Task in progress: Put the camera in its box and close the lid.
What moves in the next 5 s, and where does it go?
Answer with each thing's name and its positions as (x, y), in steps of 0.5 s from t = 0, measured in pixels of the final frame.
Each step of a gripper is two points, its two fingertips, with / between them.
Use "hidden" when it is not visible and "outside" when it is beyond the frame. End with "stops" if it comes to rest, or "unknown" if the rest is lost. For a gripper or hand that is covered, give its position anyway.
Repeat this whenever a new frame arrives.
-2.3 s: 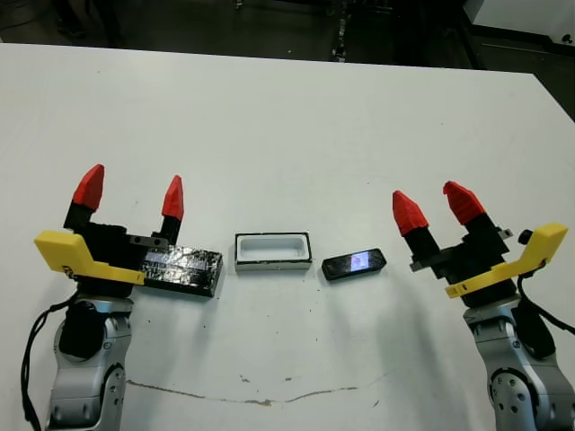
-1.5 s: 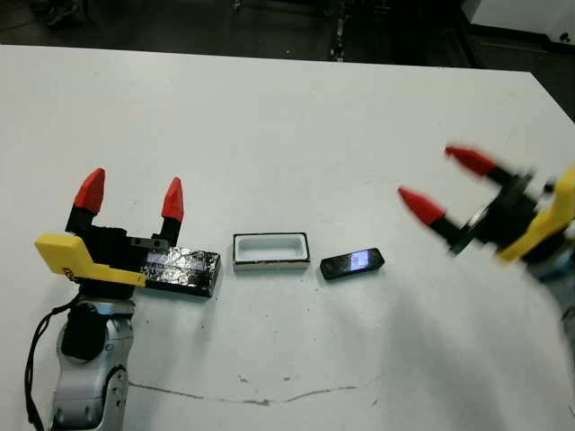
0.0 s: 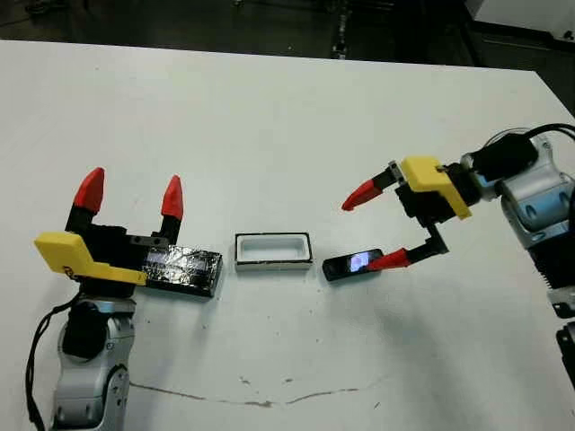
small black camera: (354, 265) (354, 265) (354, 265) (349, 263) (352, 264) (358, 250) (355, 217) (324, 204) (285, 217) (270, 227) (270, 235)
left gripper: (101, 168)/(177, 176) (102, 168)/(178, 177) (102, 169)/(179, 178) (105, 169)/(181, 178) (106, 169)/(181, 178) (107, 170)/(181, 179) (107, 170)/(181, 179) (101, 169)/(176, 177) (83, 165)/(161, 170) stops
right gripper: (367, 267)/(342, 208) (359, 281)/(339, 225) (351, 295)/(335, 242) (333, 286)/(326, 247) (333, 280)/(327, 251) (337, 260)/(335, 238) (332, 222)/(336, 201) (301, 209)/(305, 187) (262, 223)/(265, 201) (247, 236)/(249, 212) (247, 246)/(248, 222)

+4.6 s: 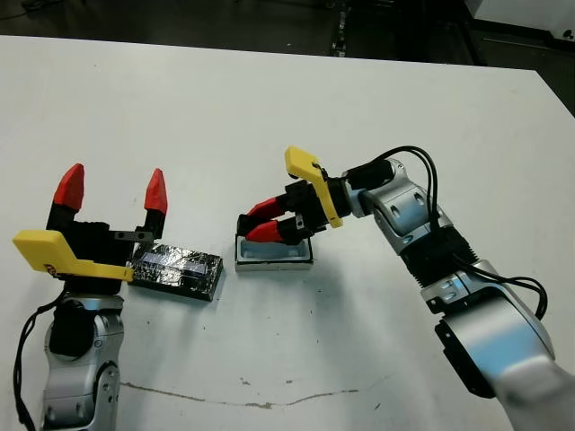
small black camera: (269, 229) (270, 237) (274, 243) stops
left gripper: (81, 164)/(159, 169) (84, 163)/(163, 170) (86, 163)/(164, 171) (88, 163)/(165, 171) (89, 163)/(166, 171) (90, 163)/(167, 171) (91, 163)/(168, 171) (98, 157)/(176, 175) (137, 123)/(187, 189) (182, 153)/(173, 232) (201, 185)/(183, 259)
right gripper: (245, 238)/(247, 215) (247, 248)/(248, 224) (251, 254)/(252, 231) (252, 254)/(254, 230) (259, 256)/(259, 230) (266, 265)/(263, 222) (293, 224)/(298, 170) (379, 197)/(418, 177) (402, 211)/(420, 209) (407, 213)/(411, 211) (407, 212)/(411, 210)

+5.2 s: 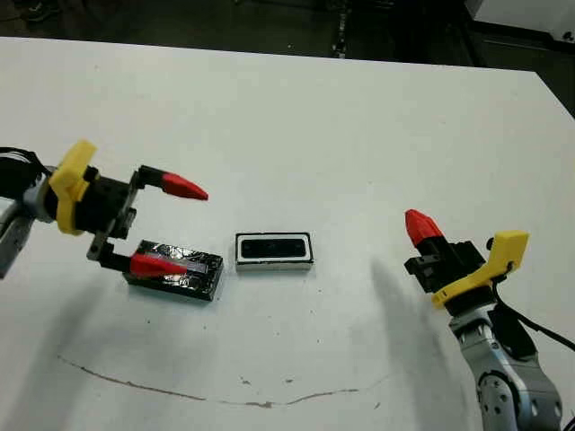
glossy black box lid: (173, 269) (173, 269) (173, 269) (173, 269) (173, 269) (175, 269) (177, 268) (179, 267) (181, 260) (186, 234) (213, 234)
left gripper: (208, 198)/(187, 270) (207, 213)/(186, 282) (206, 229)/(186, 294) (202, 232)/(182, 296) (196, 237)/(178, 295) (193, 240)/(179, 292) (191, 243)/(181, 289) (189, 246)/(183, 286) (190, 240)/(186, 277) (189, 213)/(195, 244) (215, 212)/(222, 244)

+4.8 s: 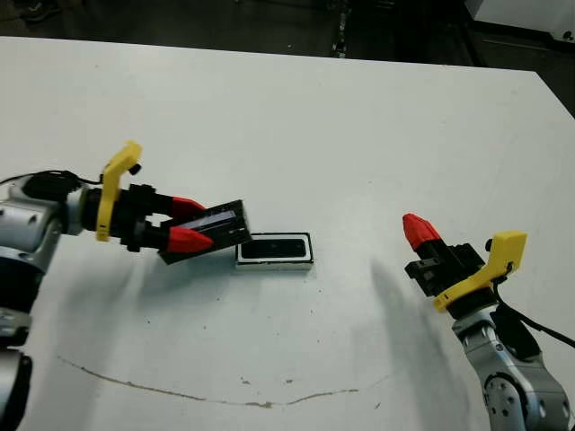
glossy black box lid: (204, 233) (226, 235) (232, 239) (242, 241) (251, 243) (260, 246) (267, 246) (278, 246) stops
left gripper: (207, 211)/(213, 242) (227, 215)/(234, 246) (234, 219)/(239, 252) (243, 221)/(248, 256) (252, 223)/(258, 259) (261, 225)/(268, 262) (267, 225)/(277, 260) (281, 225)/(287, 263) (284, 227)/(289, 265) (290, 225)/(292, 269) (285, 221)/(290, 271)

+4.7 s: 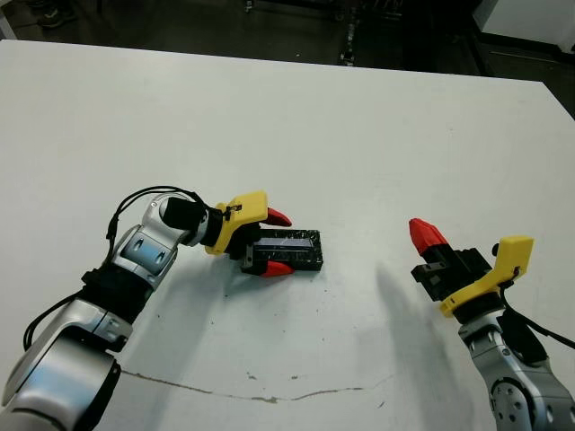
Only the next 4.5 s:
glossy black box lid: (281, 250) (275, 250) (270, 250) (268, 250) (269, 250) stops
left gripper: (292, 224)/(294, 271) (281, 219)/(288, 271) (260, 217)/(272, 271) (204, 211)/(224, 260) (162, 189)/(191, 228) (183, 164)/(216, 191) (231, 171)/(257, 185) (278, 205)/(289, 210) (267, 205)/(274, 209) (258, 205)/(261, 207)

